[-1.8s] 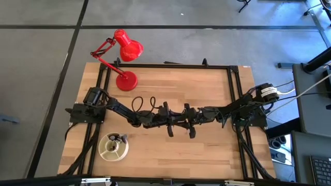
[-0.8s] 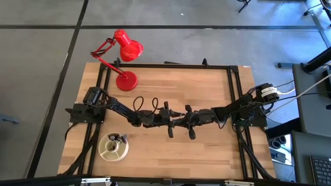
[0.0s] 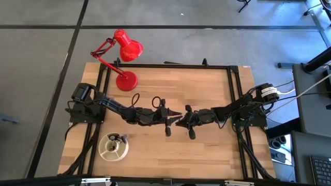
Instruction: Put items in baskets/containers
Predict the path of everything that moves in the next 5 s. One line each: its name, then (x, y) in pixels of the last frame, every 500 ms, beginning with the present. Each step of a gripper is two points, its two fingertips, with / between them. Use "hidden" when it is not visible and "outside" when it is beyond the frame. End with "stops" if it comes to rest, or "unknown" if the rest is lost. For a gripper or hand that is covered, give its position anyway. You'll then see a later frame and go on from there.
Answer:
thin makeup brush: (184, 123) (161, 127) (138, 130) (119, 133) (118, 136) stops
robot's left gripper: (182, 114)/(182, 116) (177, 114)/(177, 114) (138, 127)/(138, 127) (122, 128)/(122, 129) (121, 138)/(121, 139) (122, 135)/(122, 138) (131, 104)/(133, 107) (148, 102)/(148, 104) (143, 95)/(143, 97) (134, 95)/(134, 96) (134, 99)/(134, 100)
robot's right gripper: (175, 124)/(175, 123) (176, 124)/(176, 120) (176, 123)/(178, 115) (176, 123)/(178, 115) (176, 123)/(178, 115) (176, 123)/(177, 114) (174, 117)/(175, 110) (185, 112)/(185, 111) (202, 108)/(202, 108) (207, 112)/(207, 112) (207, 112)/(207, 112)

